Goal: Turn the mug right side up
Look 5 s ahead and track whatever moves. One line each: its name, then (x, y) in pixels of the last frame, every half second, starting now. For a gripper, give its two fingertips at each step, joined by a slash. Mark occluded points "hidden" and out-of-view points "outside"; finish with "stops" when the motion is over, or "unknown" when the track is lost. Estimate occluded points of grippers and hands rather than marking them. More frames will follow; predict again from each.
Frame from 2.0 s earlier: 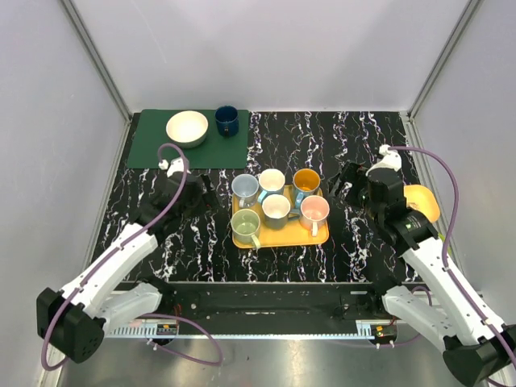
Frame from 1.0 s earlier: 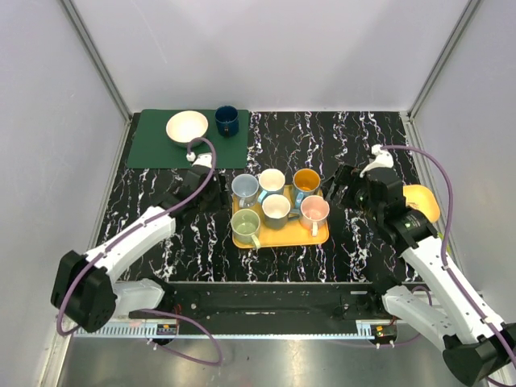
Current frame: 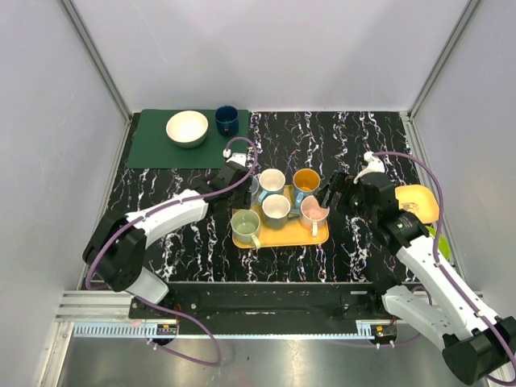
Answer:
pale blue footed mug: (245, 190) (245, 190) (242, 189) (245, 178) (267, 155) (277, 147) (278, 147) (281, 147) (283, 143) (283, 143) (285, 148)
robot's left gripper: (233, 199)/(248, 201) (238, 201)/(246, 202) (240, 201)/(242, 201) (226, 183)/(229, 183) (257, 165)/(259, 165) (269, 166)/(270, 166) (270, 164)/(270, 164) (276, 167)/(277, 167) (281, 164)/(281, 163) (281, 163)/(281, 163) (282, 168)/(282, 168)
robot's right gripper: (317, 193)/(341, 199) (317, 196)/(342, 201) (317, 198)/(342, 203) (318, 196)/(342, 202) (302, 184)/(315, 186) (294, 179)/(294, 180) (281, 166)/(281, 170) (280, 163)/(280, 166) (278, 159)/(279, 163) (279, 161)/(278, 163) (282, 165)/(281, 167)

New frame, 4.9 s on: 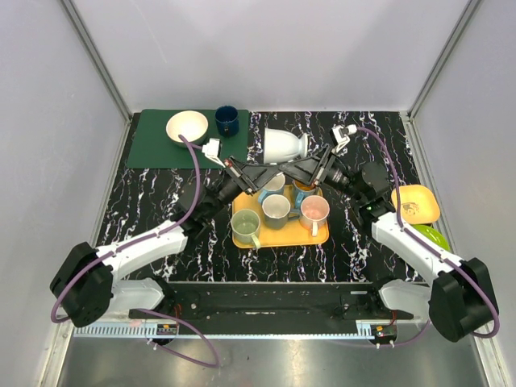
pale blue footed mug: (285, 148) (284, 148) (283, 148) (282, 150) (287, 149) (314, 139) (341, 129) (350, 138) (351, 144) stops
robot's left gripper: (282, 168)/(282, 168) (284, 172)/(284, 172) (281, 169)/(282, 168) (283, 173)/(284, 172) (282, 180)/(283, 179) (264, 186)/(264, 185) (251, 195)/(255, 195) (246, 202)/(252, 202) (247, 206)/(255, 205) (243, 202)/(253, 200) (221, 212)/(233, 207)
robot's right gripper: (282, 166)/(281, 167) (285, 162)/(284, 165) (285, 166)/(285, 166) (286, 167)/(286, 167) (287, 167)/(287, 167) (319, 131)/(319, 131) (351, 127)/(351, 127) (354, 146)/(354, 146) (351, 151)/(352, 151) (350, 139)/(365, 147) (285, 177)/(303, 178)

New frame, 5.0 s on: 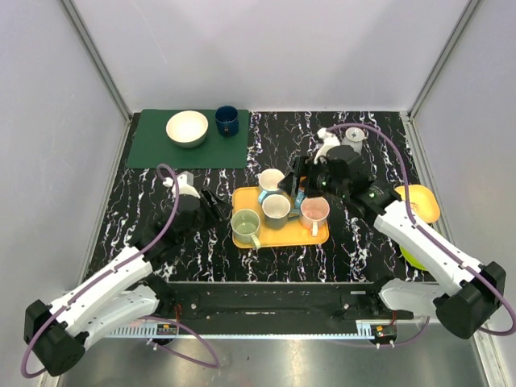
light green mug: (246, 227) (246, 227) (246, 227) (246, 227) (245, 225) (238, 219) (277, 159) (263, 144) (258, 147) (259, 143) (263, 138)
robot's left gripper: (219, 212)/(232, 206) (204, 214)/(221, 205) (198, 219)/(215, 211) (197, 220)/(214, 211) (197, 222)/(213, 213) (193, 220)/(210, 211) (180, 193)/(196, 184) (244, 179)/(252, 183) (261, 166)/(261, 173) (268, 165)/(268, 169) (279, 164)/(279, 166)
robot's right gripper: (280, 184)/(300, 183) (256, 240)/(273, 229) (256, 244)/(270, 235) (249, 240)/(261, 231) (255, 236)/(259, 234) (254, 234)/(255, 234) (283, 173)/(284, 173) (276, 163)/(277, 163) (273, 165)/(273, 165) (274, 163)/(274, 163) (277, 159)/(277, 159)

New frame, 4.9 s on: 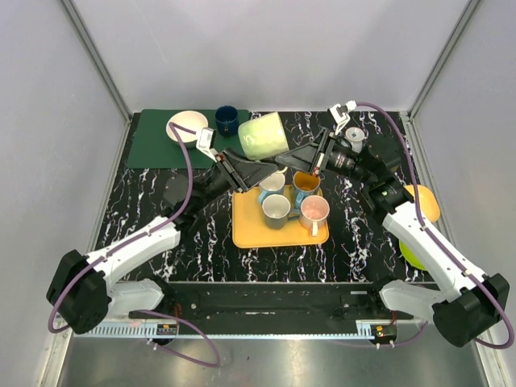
light green mug: (263, 138) (264, 136) (267, 143) (251, 136) (230, 125) (195, 162) (185, 180) stops
robot's left gripper: (278, 164)/(277, 166) (281, 165)/(281, 165) (281, 170)/(281, 171) (265, 162)/(266, 163) (235, 146)/(238, 146) (193, 192)/(196, 191) (194, 201)/(196, 200) (190, 204)/(203, 198) (184, 201)/(204, 191) (210, 204)/(229, 198) (209, 208)/(228, 202)
robot's right gripper: (277, 159)/(277, 159) (277, 158)/(277, 158) (278, 166)/(282, 166) (292, 166)/(307, 165) (327, 157)/(352, 160) (326, 163)/(351, 167) (325, 164)/(349, 168) (321, 168)/(346, 172) (312, 194)/(335, 196) (303, 223)/(323, 222) (309, 226)/(328, 227)

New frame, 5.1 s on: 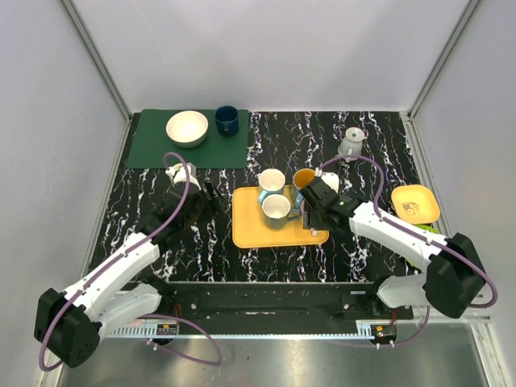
pink mug: (314, 213) (314, 213) (315, 213) (318, 211) (289, 171) (264, 149) (259, 142) (264, 141) (268, 142) (269, 147) (221, 143)
robot's left gripper: (209, 207)/(228, 202) (209, 208)/(227, 202) (209, 208)/(227, 202) (209, 207)/(227, 201) (226, 177)/(235, 177) (260, 176)/(259, 181) (271, 165)/(271, 167) (275, 164)/(274, 164) (276, 165)/(275, 165) (278, 172)/(278, 172) (236, 152)/(237, 153)
robot's right gripper: (309, 223)/(326, 224) (312, 225)/(320, 225) (316, 225)/(320, 225) (323, 223)/(327, 223) (299, 188)/(302, 189) (274, 161)/(275, 163) (271, 160)/(272, 161) (275, 162)/(276, 163) (277, 165)/(278, 165) (278, 174)/(282, 172) (290, 191)/(302, 190)

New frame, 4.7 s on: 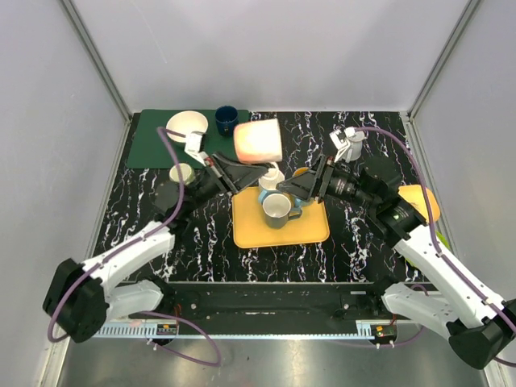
pink mug: (258, 143) (189, 143) (146, 167) (144, 185) (148, 186) stops
blue mug with orange interior: (306, 185) (306, 185) (306, 185) (306, 185) (306, 185) (306, 185) (306, 185) (306, 185) (307, 187) (311, 193) (316, 198)
robot's left gripper: (267, 167)/(266, 167) (204, 154)/(206, 154) (144, 192)/(146, 190) (152, 205)/(155, 203) (157, 201)/(160, 199) (147, 207)/(163, 193) (192, 199)/(213, 190) (206, 212)/(226, 205) stops
robot's right gripper: (279, 184)/(286, 183) (303, 191)/(319, 191) (309, 188)/(327, 186) (313, 187)/(331, 185) (310, 186)/(328, 185) (305, 186)/(324, 186) (294, 200)/(314, 200) (289, 191)/(308, 193) (299, 195)/(311, 196) (304, 196)/(310, 197) (317, 202)/(323, 203)

